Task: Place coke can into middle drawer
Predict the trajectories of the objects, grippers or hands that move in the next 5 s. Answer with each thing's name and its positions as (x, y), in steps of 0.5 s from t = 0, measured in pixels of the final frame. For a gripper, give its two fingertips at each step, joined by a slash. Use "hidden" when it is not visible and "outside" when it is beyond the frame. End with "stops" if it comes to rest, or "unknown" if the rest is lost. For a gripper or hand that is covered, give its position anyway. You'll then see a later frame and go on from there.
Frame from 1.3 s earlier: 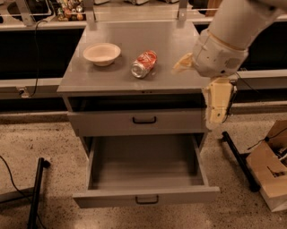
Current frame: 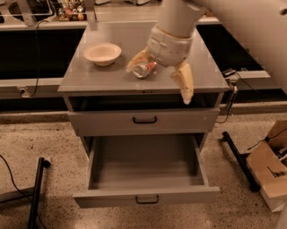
robot gripper: (127, 71)/(187, 103) (127, 68)/(187, 99) (135, 57)/(194, 82) (143, 45)/(201, 65) (143, 38)/(200, 61) (141, 34)/(196, 57) (141, 34)/(190, 58) (140, 37)/(185, 62) (132, 47)/(175, 72) (130, 55)/(166, 76) (136, 61)/(159, 75)

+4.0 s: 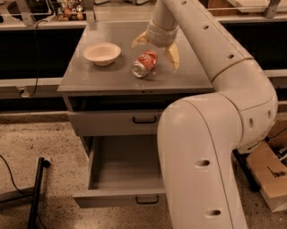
red coke can: (145, 64) (145, 64) (148, 65) (153, 59) (154, 58) (155, 59) (155, 60) (152, 65) (148, 65) (151, 65) (153, 66)
robot gripper: (132, 47)/(175, 72) (130, 55)/(166, 76) (136, 61)/(159, 75) (142, 55)/(163, 69) (144, 54)/(164, 68) (143, 56)/(164, 69) (143, 57)/(163, 70) (140, 62)/(162, 74) (137, 61)/(158, 74) (138, 63)/(161, 74) (140, 64)/(163, 75)

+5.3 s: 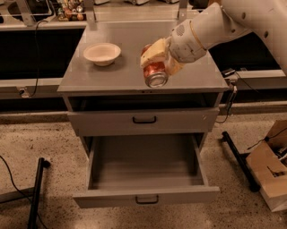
red coke can: (154, 66) (156, 87) (159, 110) (158, 123) (157, 136) (159, 145) (158, 149) (161, 155) (163, 156) (165, 156) (165, 160)
robot gripper: (141, 65)/(165, 75) (144, 86)/(166, 97) (148, 108)/(167, 119) (148, 121)/(165, 132) (147, 133)/(164, 144) (150, 143)/(166, 153) (149, 146)/(165, 157) (153, 153)/(167, 163) (155, 154)/(168, 163) (157, 155)/(169, 163) (157, 158)/(170, 166)

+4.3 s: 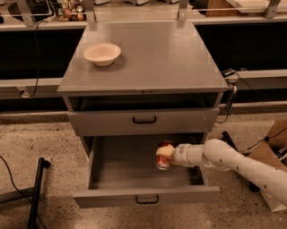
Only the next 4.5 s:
red coke can: (165, 155) (165, 159) (165, 162) (165, 165) (163, 167) (161, 168) (152, 172) (142, 177) stops
robot gripper: (157, 153)/(169, 162) (157, 157)/(170, 165) (157, 161)/(171, 168) (156, 164)/(171, 170) (154, 166)/(169, 172) (153, 168)/(168, 173) (149, 165)/(172, 173) (145, 162)/(177, 174) stops

